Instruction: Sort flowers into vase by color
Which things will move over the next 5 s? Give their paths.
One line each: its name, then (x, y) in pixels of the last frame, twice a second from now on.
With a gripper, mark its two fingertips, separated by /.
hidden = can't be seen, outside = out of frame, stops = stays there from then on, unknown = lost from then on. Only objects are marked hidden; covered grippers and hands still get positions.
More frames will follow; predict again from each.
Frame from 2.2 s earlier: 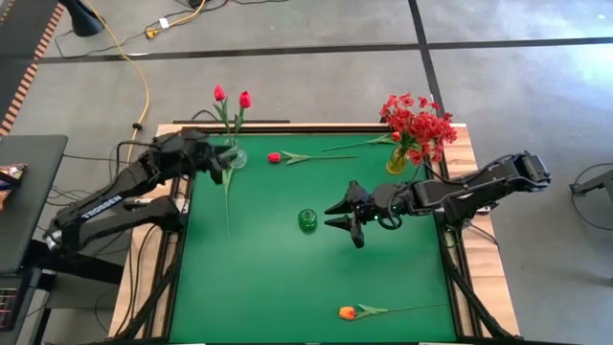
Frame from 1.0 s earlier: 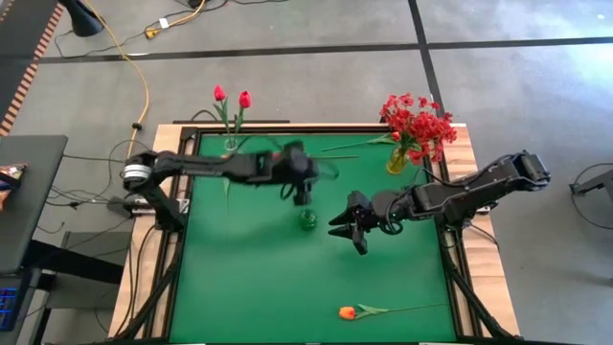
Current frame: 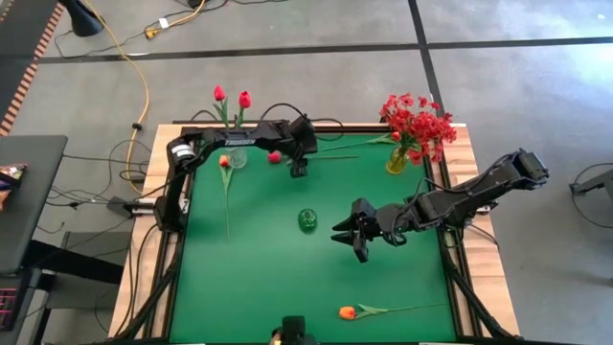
red tulip: (301, 157) (301, 157) (302, 162) (290, 160) (284, 173) (279, 186) (281, 187) (283, 185) (285, 182) (285, 181) (285, 175)
robot's left gripper: (306, 152)/(307, 162) (298, 157)/(299, 166) (296, 162)/(296, 165) (291, 162)/(291, 163) (281, 177)/(281, 178) (272, 184)/(271, 186) (278, 180)/(277, 181) (283, 178)/(282, 179) stops
robot's right gripper: (331, 239)/(333, 230) (331, 237)/(333, 229) (331, 237)/(333, 229) (329, 235)/(330, 226) (322, 215)/(324, 204) (322, 205)/(325, 194) (316, 208)/(320, 195) (312, 212)/(316, 200) (312, 214)/(316, 203) (315, 211)/(317, 208) (316, 209)/(316, 209)

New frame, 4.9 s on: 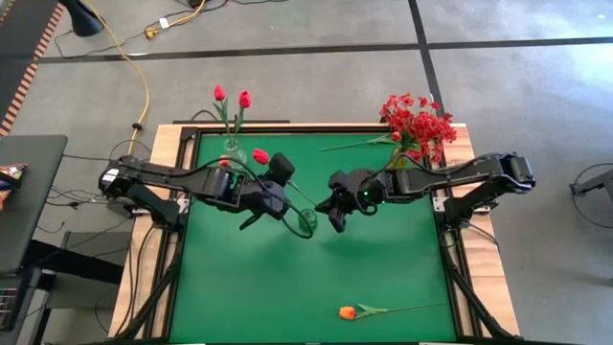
red tulip: (285, 180) (284, 156) (289, 119) (286, 132) (284, 141) (284, 138) (285, 137) (285, 138) (273, 135) (253, 127) (236, 120)
robot's left gripper: (287, 178)/(287, 179) (270, 166)/(269, 178) (280, 177)/(279, 190) (292, 165)/(291, 175) (302, 167)/(297, 177) (301, 160)/(298, 170) (300, 161)/(299, 165) (300, 165)/(299, 165) (296, 170)/(296, 170) (263, 154)/(263, 154) (241, 137)/(241, 137)
robot's right gripper: (315, 209)/(316, 209) (313, 192)/(313, 191) (301, 159)/(302, 159) (299, 176)/(299, 175) (299, 182)/(299, 181) (299, 180)/(299, 179) (299, 180)/(299, 180) (299, 181)/(299, 178) (299, 190)/(299, 178) stops

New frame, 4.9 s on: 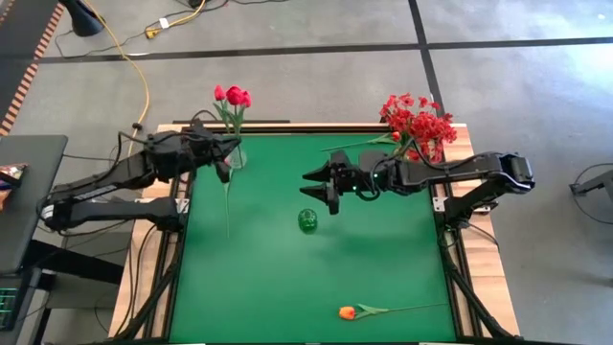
red tulip: (237, 122) (232, 113) (226, 106) (225, 103) (229, 102) (231, 110) (233, 118) stops
robot's left gripper: (241, 140)/(241, 140) (237, 126)/(237, 126) (226, 118)/(226, 118) (224, 115)/(224, 115) (231, 116)/(231, 116) (234, 125)/(234, 125) (232, 132)/(232, 133) (226, 130)/(230, 134) (226, 155)/(230, 160) (237, 181)/(239, 187) (249, 197)/(250, 203)
robot's right gripper: (300, 190)/(303, 178) (300, 194)/(302, 181) (300, 194)/(302, 182) (300, 193)/(302, 180) (300, 193)/(302, 181) (301, 194)/(303, 181) (301, 194)/(303, 182) (301, 197)/(303, 184) (307, 223)/(306, 207) (358, 283)/(354, 267) (386, 321)/(383, 303)

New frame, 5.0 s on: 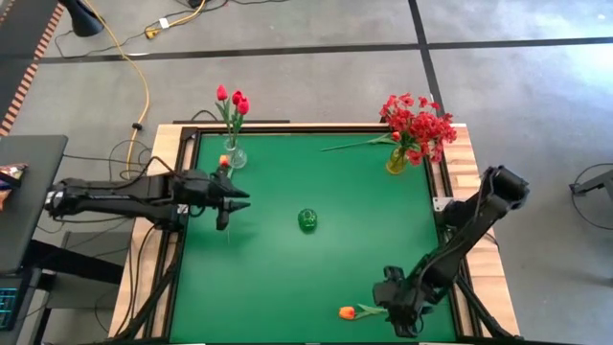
orange tulip: (377, 310) (377, 310) (377, 310) (374, 301) (355, 270) (326, 216) (326, 163) (308, 172) (303, 176) (302, 181) (303, 183)
robot's left gripper: (249, 197)/(250, 203) (259, 207)/(259, 214) (259, 207)/(259, 214) (259, 207)/(259, 214) (259, 207)/(259, 214) (259, 207)/(259, 214) (259, 207)/(259, 214) stops
robot's right gripper: (386, 321)/(383, 303) (390, 326)/(387, 310) (390, 317)/(390, 305) (390, 309)/(390, 308) (364, 275)/(364, 274) (331, 230)/(331, 229) (320, 180)/(320, 180) (306, 183)/(306, 182) (303, 185)/(303, 185) (302, 191)/(302, 191) (305, 193)/(305, 193)

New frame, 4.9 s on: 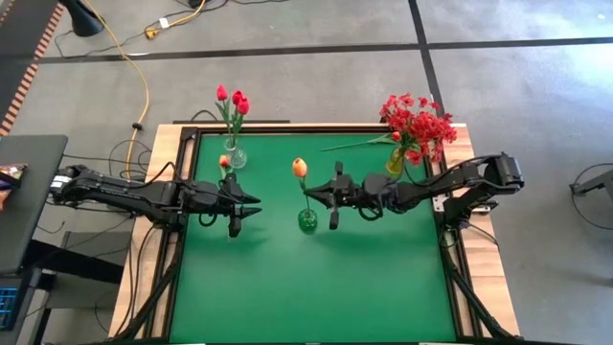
robot's left gripper: (260, 203)/(262, 209) (260, 203)/(262, 209) (260, 203)/(262, 209) (260, 203)/(262, 209) (260, 203)/(261, 210) (231, 199)/(235, 203) (217, 200)/(226, 201) (217, 203)/(230, 204) (221, 200)/(232, 202) (224, 201)/(228, 201) (224, 199)/(224, 199)
robot's right gripper: (305, 192)/(305, 191) (305, 195)/(305, 193) (305, 198)/(306, 195) (304, 203)/(307, 191) (307, 206)/(309, 192) (321, 219)/(321, 204) (320, 220)/(320, 205) stops

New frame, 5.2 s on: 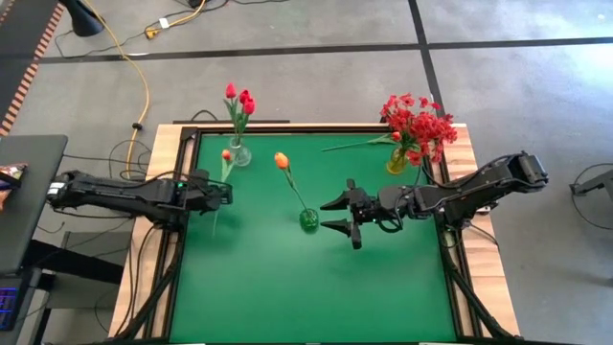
orange tulip: (223, 182) (213, 143) (225, 117) (269, 146) (307, 175) (317, 184) (324, 185) (329, 181) (334, 179) (331, 183) (330, 185)
robot's left gripper: (222, 190)/(222, 190) (210, 162)/(210, 162) (224, 138)/(224, 138) (264, 162)/(264, 162) (301, 192)/(301, 192) (314, 204)/(314, 204) (317, 200)/(317, 200) (323, 193)/(323, 193) (323, 190)/(323, 190) (325, 194)/(325, 197) (300, 193)/(300, 203)
robot's right gripper: (321, 224)/(320, 209) (321, 224)/(320, 209) (321, 225)/(321, 210) (321, 225)/(321, 210) (319, 227)/(317, 210) (319, 226)/(318, 210) (315, 212)/(316, 196) (315, 208)/(315, 196) (314, 199)/(315, 195) (316, 201)/(316, 200) (318, 203)/(318, 203)

